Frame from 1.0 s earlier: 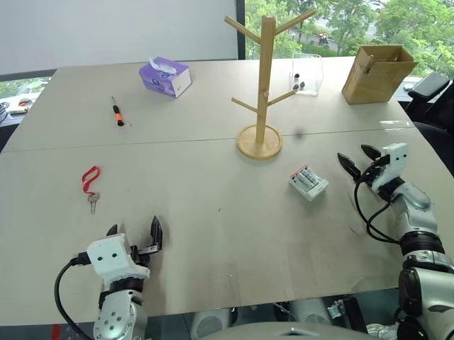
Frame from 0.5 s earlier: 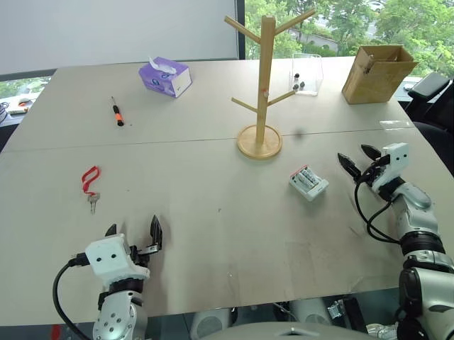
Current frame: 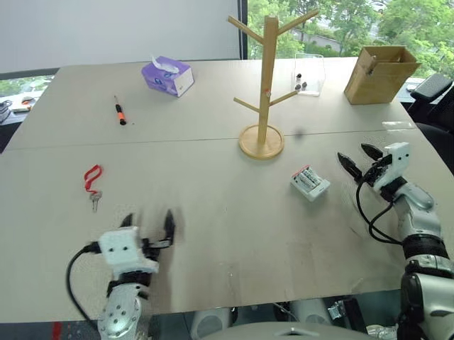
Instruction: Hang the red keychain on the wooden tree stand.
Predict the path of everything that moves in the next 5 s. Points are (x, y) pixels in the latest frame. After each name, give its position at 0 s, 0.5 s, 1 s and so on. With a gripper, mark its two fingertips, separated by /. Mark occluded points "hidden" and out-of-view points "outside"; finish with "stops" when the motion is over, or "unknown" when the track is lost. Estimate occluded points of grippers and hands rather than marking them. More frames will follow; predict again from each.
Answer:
white battery charger: (309, 183) (309, 183) (309, 183) (309, 183) (318, 169) (339, 146) (354, 142) (369, 139) (375, 137) stops
left gripper: (132, 213)/(170, 209) (219, 188)/(245, 213) (238, 195)/(258, 226) (238, 188)/(260, 217) (238, 186)/(260, 215) (231, 182)/(255, 207) (211, 176)/(239, 194) (192, 171)/(222, 182) (120, 180)/(158, 178) (71, 195)/(110, 187) (68, 184)/(106, 176)
right gripper: (338, 152)/(361, 144) (318, 175)/(339, 161) (309, 188)/(331, 175) (301, 193)/(321, 178) (309, 177)/(328, 164) (320, 161)/(340, 147) (317, 173)/(334, 154) (314, 185)/(329, 161) (301, 222)/(305, 189) (285, 224)/(290, 190) (283, 215)/(292, 184)

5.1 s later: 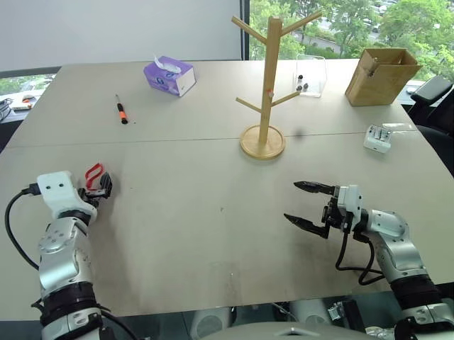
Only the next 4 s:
red keychain with keys: (92, 188) (92, 188) (91, 186) (95, 173) (141, 135) (248, 119) (263, 113) (266, 110) (270, 106)
left gripper: (70, 181)/(106, 172) (71, 183)/(106, 175) (76, 183)/(100, 178) (92, 174)/(96, 172) (137, 139)/(142, 139) (240, 122)/(244, 124) (257, 114)/(261, 116) (260, 111)/(265, 113) (264, 108)/(268, 110)
right gripper: (284, 214)/(293, 183) (285, 211)/(296, 182) (286, 209)/(298, 181) (291, 201)/(303, 172) (315, 162)/(327, 131) (331, 136)/(342, 103) (331, 137)/(343, 104) (331, 139)/(342, 106) (330, 141)/(341, 108)

